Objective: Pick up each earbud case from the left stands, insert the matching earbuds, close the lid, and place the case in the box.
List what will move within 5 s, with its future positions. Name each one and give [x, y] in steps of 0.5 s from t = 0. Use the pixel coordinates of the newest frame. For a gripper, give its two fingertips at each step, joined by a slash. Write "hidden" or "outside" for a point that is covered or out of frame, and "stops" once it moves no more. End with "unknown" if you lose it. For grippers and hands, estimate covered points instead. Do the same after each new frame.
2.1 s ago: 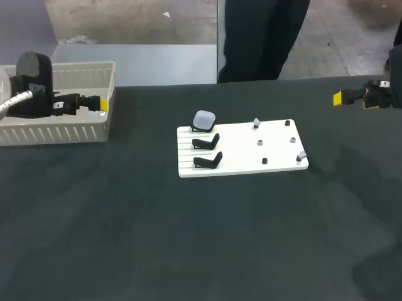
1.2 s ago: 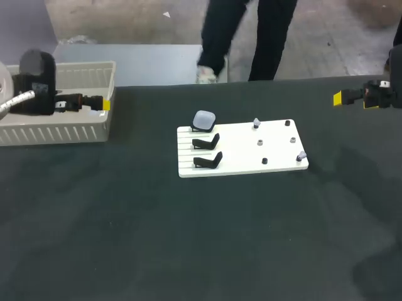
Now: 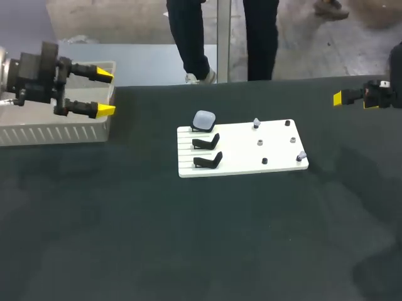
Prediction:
lavender earbud case: [204, 120] [204, 120] [204, 120] [204, 120] [204, 120] [204, 120] [204, 120] [204, 120] [204, 119] [200, 106] [209, 99]
robot's left gripper: [112, 80]/[114, 108] [146, 94]/[151, 121] [167, 102]/[173, 127] [172, 103]/[179, 128] [186, 104]/[191, 127] [193, 107]/[199, 129] [200, 113]/[204, 128] [203, 116]/[206, 128] [204, 120]/[206, 126] [199, 107]/[200, 113] [206, 98]/[208, 104]
robot's right gripper: [336, 102]/[365, 104] [336, 102]/[365, 104] [336, 102]/[365, 104] [336, 102]/[365, 104] [336, 102]/[365, 104] [336, 102]/[365, 104] [336, 102]/[365, 104] [336, 102]/[365, 104] [336, 102]/[365, 104] [336, 102]/[365, 104] [299, 106]/[327, 104]

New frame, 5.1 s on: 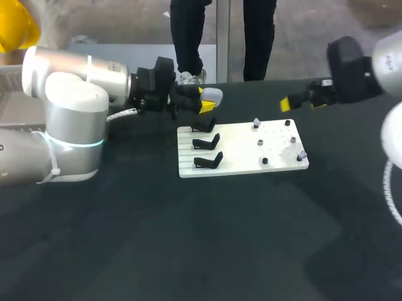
lavender earbud case: [211, 98] [225, 99] [231, 103] [226, 99] [219, 93] [213, 87] [214, 90] stops
robot's left gripper: [210, 98]/[212, 105] [226, 98]/[227, 105] [232, 103]/[232, 110] [235, 104]/[235, 112] [227, 93]/[228, 100] [216, 91]/[217, 98] [216, 95]/[218, 102] stops
robot's right gripper: [288, 108]/[315, 105] [253, 113]/[279, 108] [240, 111]/[265, 107] [243, 106]/[267, 103] [269, 106]/[296, 102] [291, 133]/[325, 128] [297, 143]/[335, 135] [294, 157]/[331, 145] [293, 164]/[316, 155] [295, 161]/[311, 154] [299, 160]/[312, 154]

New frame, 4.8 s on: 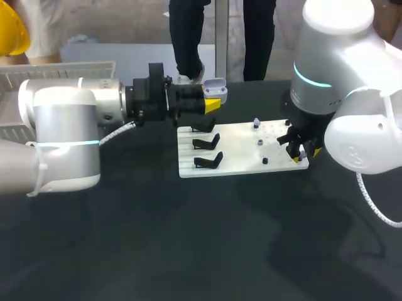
lavender earbud: [302, 156] [302, 156] [301, 146] [300, 131] [299, 115] [297, 108] [291, 97] [276, 94] [251, 83] [228, 80] [219, 83]
robot's right gripper: [297, 160]/[311, 154] [300, 160]/[312, 155] [303, 160]/[308, 158] [303, 153]/[309, 151] [294, 121]/[301, 119] [294, 114]/[301, 111] [291, 101]/[299, 100] [274, 99]/[282, 101] [251, 85]/[258, 88] [226, 80]/[232, 82] [217, 85]/[224, 86]

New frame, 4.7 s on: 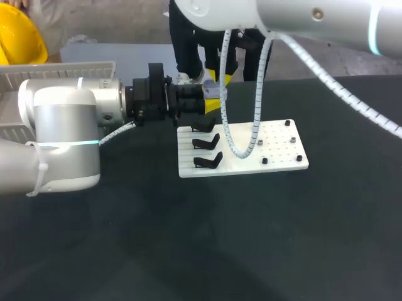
lavender earbud: [220, 82] [219, 84] [219, 86] [218, 88] stops
robot's right gripper: [221, 81]/[227, 83] [218, 86]/[224, 88] [218, 85]/[224, 87] [217, 88]/[224, 90] [217, 90]/[224, 92] [213, 88]/[225, 92] [206, 80]/[223, 82] [224, 86]/[267, 91] [251, 89]/[290, 102] [243, 109]/[279, 119] [236, 118]/[270, 128]

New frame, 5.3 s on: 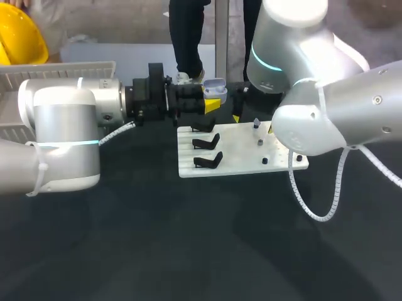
lavender earbud: [256, 122] [256, 122] [256, 122] [257, 121] [259, 117] [261, 113] [253, 104] [231, 89] [212, 85] [207, 84] [210, 85]
robot's right gripper: [239, 121]/[271, 132] [247, 124]/[263, 129] [251, 124]/[263, 128] [254, 125]/[260, 127] [254, 120]/[260, 122] [261, 114]/[267, 116] [255, 110]/[263, 111] [225, 91]/[232, 89] [198, 80]/[205, 77] [204, 84]/[210, 82] [208, 87]/[214, 85]

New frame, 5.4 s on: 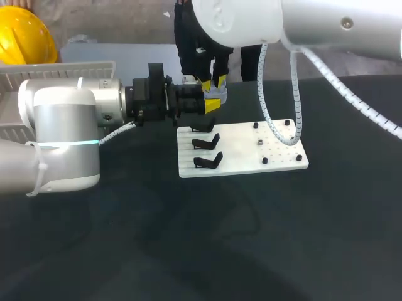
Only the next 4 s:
robot's right gripper: [209, 88]/[215, 86] [209, 88]/[215, 86] [208, 88]/[215, 86] [209, 91]/[215, 89] [209, 94]/[215, 91] [205, 93]/[215, 89] [203, 95]/[216, 89] [204, 93]/[218, 88] [203, 70]/[218, 66]

